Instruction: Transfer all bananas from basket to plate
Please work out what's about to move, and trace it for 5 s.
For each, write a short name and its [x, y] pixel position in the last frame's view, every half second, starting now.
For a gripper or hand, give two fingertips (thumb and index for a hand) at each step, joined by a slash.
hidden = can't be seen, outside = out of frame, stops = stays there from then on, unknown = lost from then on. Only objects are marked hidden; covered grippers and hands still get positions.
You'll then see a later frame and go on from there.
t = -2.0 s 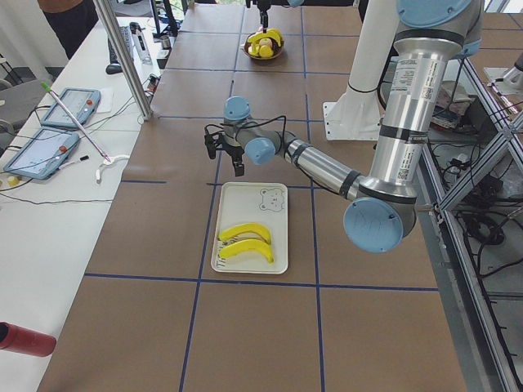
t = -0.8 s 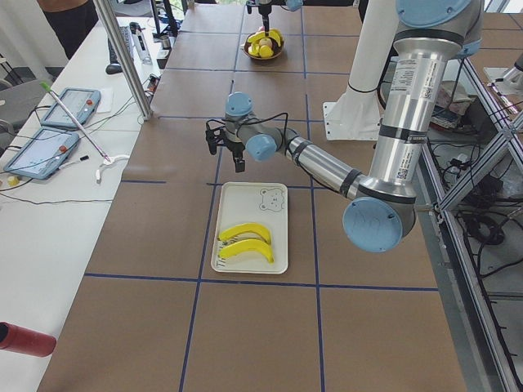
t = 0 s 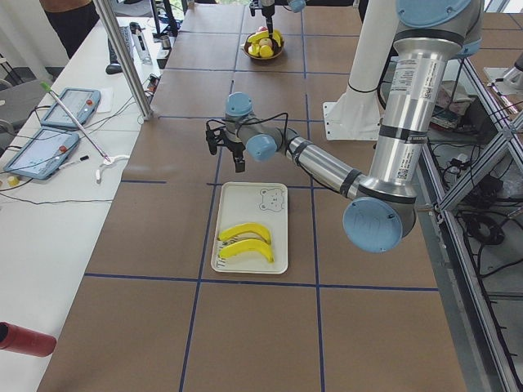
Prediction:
bright yellow banana: [262, 37] [263, 36] [263, 36] [264, 34] [261, 31] [256, 27] [261, 40] [271, 61] [272, 69] [275, 69] [276, 69]
robot's left gripper: [238, 171]/[233, 152] [238, 171]/[234, 152] [239, 170]/[234, 151] [239, 171]/[234, 151] [239, 171]/[234, 151] [236, 159]/[233, 140] [236, 128]/[232, 108] [243, 105]/[238, 84] [254, 89]/[248, 69] [256, 80]/[251, 60] [262, 81]/[257, 61]
robot's right gripper: [271, 37]/[269, 29] [271, 38]/[269, 32] [270, 37]/[269, 33] [270, 35]/[269, 31] [273, 27]/[272, 23] [264, 25]/[262, 21] [267, 46]/[265, 43] [273, 61]/[272, 57] [276, 66]/[274, 63] [280, 70]/[277, 66] [280, 71]/[278, 67]

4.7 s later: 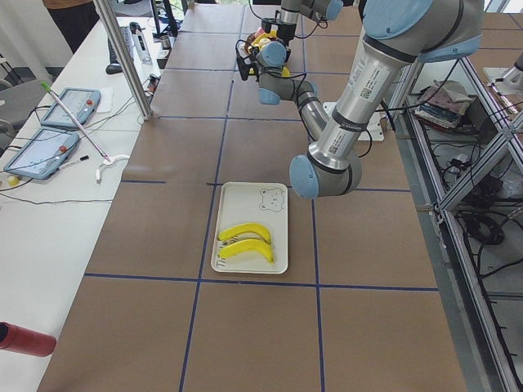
bright yellow banana: [276, 69] [276, 69] [276, 69] [273, 74] [259, 93] [252, 126] [247, 162] [245, 183] [245, 200] [246, 207] [247, 215]
robot's left gripper: [259, 80]/[253, 60] [263, 81]/[258, 61] [262, 76]/[260, 68] [259, 78]/[257, 70] [249, 97]/[247, 89] [247, 129]/[245, 123] [239, 169]/[237, 163] [236, 196]/[234, 190] [237, 209]/[235, 203] [240, 220]/[237, 213] [238, 216]/[233, 200]
robot's right gripper: [280, 70]/[278, 67] [280, 71]/[278, 67] [280, 70]/[278, 67] [284, 65]/[278, 58] [287, 56]/[281, 49] [289, 52]/[283, 46] [287, 53]/[282, 46] stops

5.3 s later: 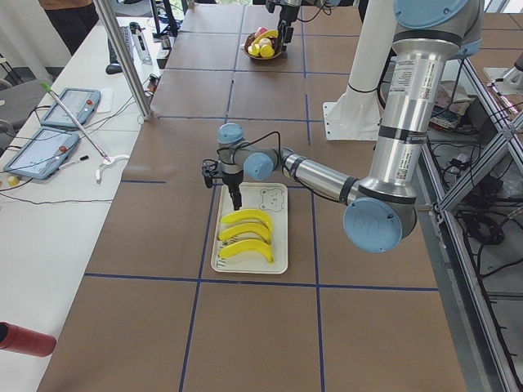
darker yellow banana: [270, 36] [270, 36] [270, 36] [270, 36] [270, 36] [270, 36] [270, 36] [270, 36] [269, 36] [266, 34] [260, 25]
human hand on the left: outside outside [70, 6]/[75, 17] [70, 9]/[73, 19] [69, 11]/[71, 21] [67, 14]/[67, 23] [58, 20]/[59, 28] [64, 30]/[64, 37] [71, 41]/[71, 48] [76, 51]/[77, 58] [73, 54]/[75, 61]
human hand on the right: outside outside [79, 4]/[78, 15] outside outside outside outside outside [87, 9]/[90, 15] [79, 16]/[83, 22] [85, 16]/[88, 22]
robot's left gripper: [236, 203]/[231, 186] [237, 181]/[233, 162] [238, 173]/[234, 155] [238, 169]/[233, 150] stops
robot's right gripper: [282, 50]/[278, 43] [278, 43]/[275, 34] [274, 25]/[270, 16] [269, 18]/[264, 10] [268, 23]/[264, 17] [270, 26]/[267, 21] [273, 30]/[270, 24] [275, 34]/[272, 28] [277, 37]/[273, 32] [274, 36]/[272, 34] [268, 22]/[266, 20]

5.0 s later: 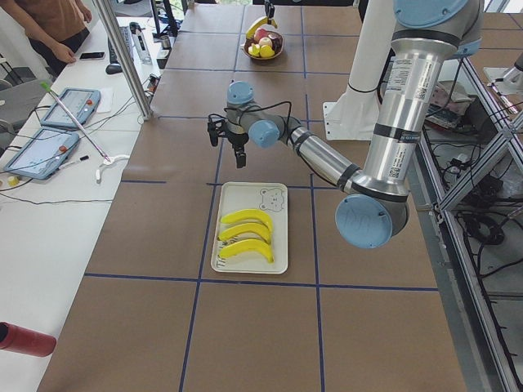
darker yellow banana: [260, 24] [247, 20] [244, 38] [244, 60] [243, 79] [247, 79] [251, 79] [253, 79] [254, 80] [254, 84] [253, 107]
human hand on the left: [73, 54]/[74, 61] [68, 63]/[66, 75] stops
robot's left gripper: [239, 167]/[235, 149] [237, 160]/[234, 141] [241, 138]/[236, 120] [239, 117]/[233, 97] [243, 102]/[235, 83] [242, 91]/[233, 71] [242, 90]/[234, 71] [245, 89]/[237, 71] [244, 86]/[241, 78] [244, 87]/[241, 80] [239, 109]/[237, 102]
robot's right gripper: [267, 21]/[266, 19] [257, 19]/[255, 17] [251, 47]/[250, 46] [255, 70]/[254, 68] [259, 77]/[257, 75] [262, 80]/[259, 78] [263, 81]/[261, 78] [263, 81]/[261, 79] [264, 82]/[262, 80] [266, 79]/[262, 75] [270, 70]/[264, 65]

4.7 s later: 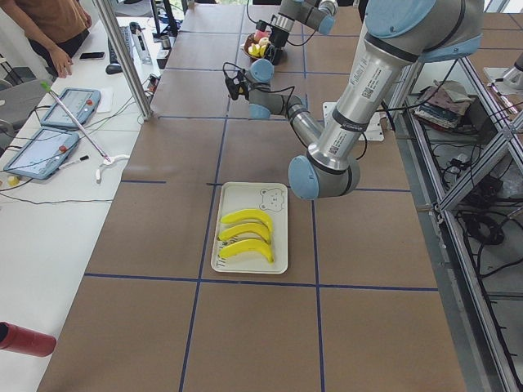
darker yellow banana: [254, 87] [253, 126] [251, 164] [250, 186] [250, 191] [249, 196] stops
robot's left gripper: [243, 93]/[240, 86] [236, 127]/[234, 121] [240, 172]/[238, 165] [243, 194]/[241, 188] [241, 196]/[236, 178] [224, 198]/[222, 178] [215, 232]/[219, 208] [223, 258]/[226, 231] [234, 276]/[236, 248] [235, 288]/[237, 259] [233, 288]/[235, 258]
robot's right gripper: [268, 74]/[263, 70] [269, 68]/[264, 63] [267, 67]/[263, 62] [267, 67]/[262, 62] [262, 62]/[258, 57] [251, 44]/[247, 36] [244, 20]/[240, 13] [251, 4]/outside [256, 4]/outside stops

